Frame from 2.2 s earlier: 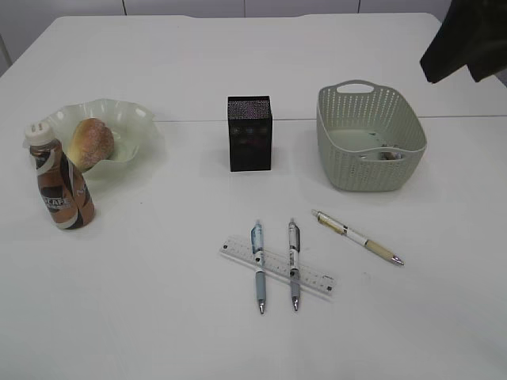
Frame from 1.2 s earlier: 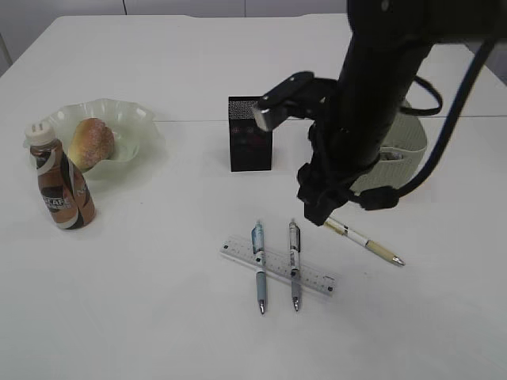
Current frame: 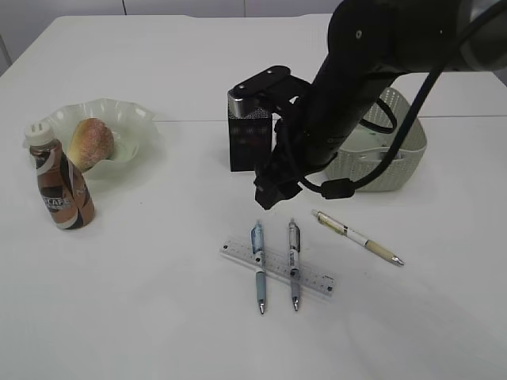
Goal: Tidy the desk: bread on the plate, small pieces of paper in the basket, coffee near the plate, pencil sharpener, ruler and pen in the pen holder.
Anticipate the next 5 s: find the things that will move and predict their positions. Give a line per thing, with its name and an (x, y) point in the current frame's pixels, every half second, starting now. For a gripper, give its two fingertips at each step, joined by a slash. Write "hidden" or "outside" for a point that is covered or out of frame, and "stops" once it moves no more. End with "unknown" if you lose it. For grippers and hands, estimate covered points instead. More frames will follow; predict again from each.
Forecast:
clear plastic ruler: (277, 266) (277, 266) (277, 266) (277, 266) (277, 266) (277, 266) (278, 261) (281, 254) (285, 240) (267, 214) (248, 176)
robot's right gripper: (267, 201)/(290, 180) (264, 255)/(276, 225) (273, 269)/(283, 239) (268, 266)/(280, 237) (268, 275)/(280, 246) (271, 280)/(282, 251) (283, 274)/(288, 254) (282, 261)/(287, 245) (282, 249)/(295, 237) (262, 219)/(280, 212) (242, 174)/(261, 169)

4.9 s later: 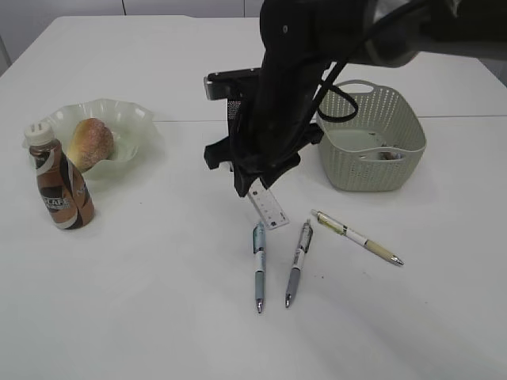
clear plastic ruler: (253, 192) (223, 94) (228, 99) (235, 73) (237, 59) (245, 63) (246, 78) (246, 85) (246, 88) (246, 88) (243, 116)
robot's right gripper: (245, 187)/(263, 182) (220, 103)/(240, 98) (222, 120)/(238, 108) (236, 76)/(254, 71) (233, 58)/(250, 53) (245, 64)/(261, 59) (245, 79)/(260, 75) (245, 88)/(260, 83) (245, 86)/(260, 82) (245, 86)/(260, 82) (241, 76)/(258, 71)

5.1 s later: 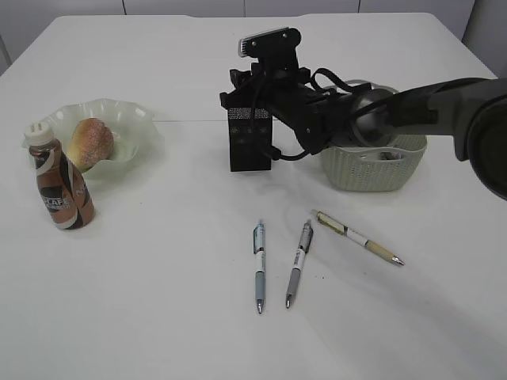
robot's right gripper: (241, 76)/(258, 71) (245, 73)/(262, 68) (272, 101)/(290, 94) (306, 162)/(325, 154) (318, 174)/(336, 165) (325, 202)/(340, 191) (345, 212)/(360, 202) (343, 216)/(358, 206) (344, 220)/(357, 209) (344, 234)/(357, 223) (345, 236)/(358, 225)

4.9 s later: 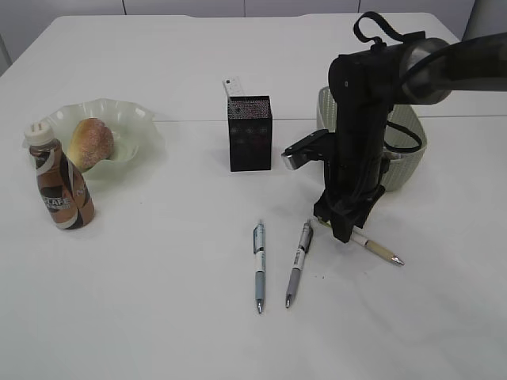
beige and white pen: (357, 237) (357, 237) (357, 237) (357, 237) (357, 238) (357, 238) (354, 240) (347, 243) (335, 225) (325, 174) (317, 116)
robot's right gripper: (345, 236)/(358, 225) (346, 245)/(359, 233) (346, 246)/(359, 235) (351, 245)/(363, 233) (350, 245)/(362, 234) (350, 244)/(357, 238) (352, 242)/(355, 239) (346, 243)/(351, 241) (333, 227)/(338, 226) (321, 190)/(327, 189) (320, 173)/(325, 171)

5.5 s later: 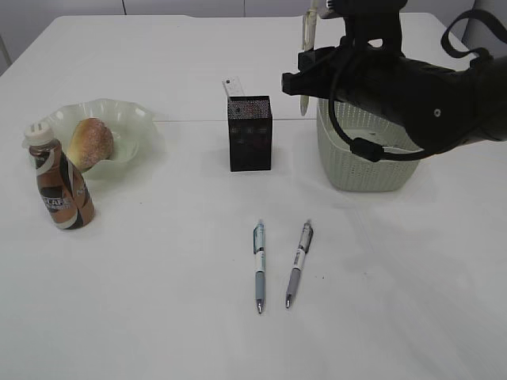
beige and white pen: (308, 56) (285, 39) (262, 59) (254, 87) (252, 123) (253, 135) stops
robot's right gripper: (309, 63)/(315, 61) (286, 37)/(292, 36) (265, 58)/(270, 57) (258, 78)/(263, 77) (251, 82)/(271, 78) (252, 53)/(276, 52) (265, 125)/(292, 127) (300, 160)/(329, 158) (297, 184)/(327, 185) (273, 233)/(302, 236) (282, 246)/(311, 249)

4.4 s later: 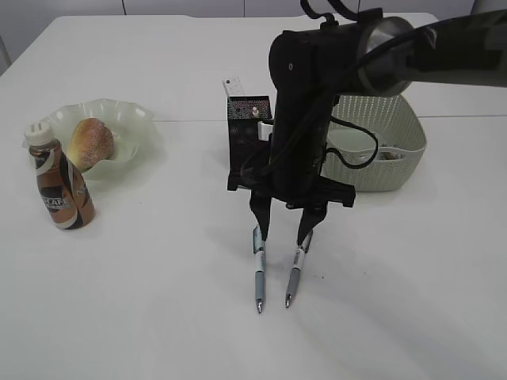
robot's right gripper: (268, 232)/(297, 237) (281, 242)/(310, 244) (287, 251)/(312, 253) (292, 251)/(315, 252) (301, 247)/(323, 246) (289, 253)/(312, 254) (289, 252)/(312, 254) (282, 251)/(304, 252) (279, 252)/(296, 253) (287, 254)/(303, 253) (284, 255)/(300, 254)

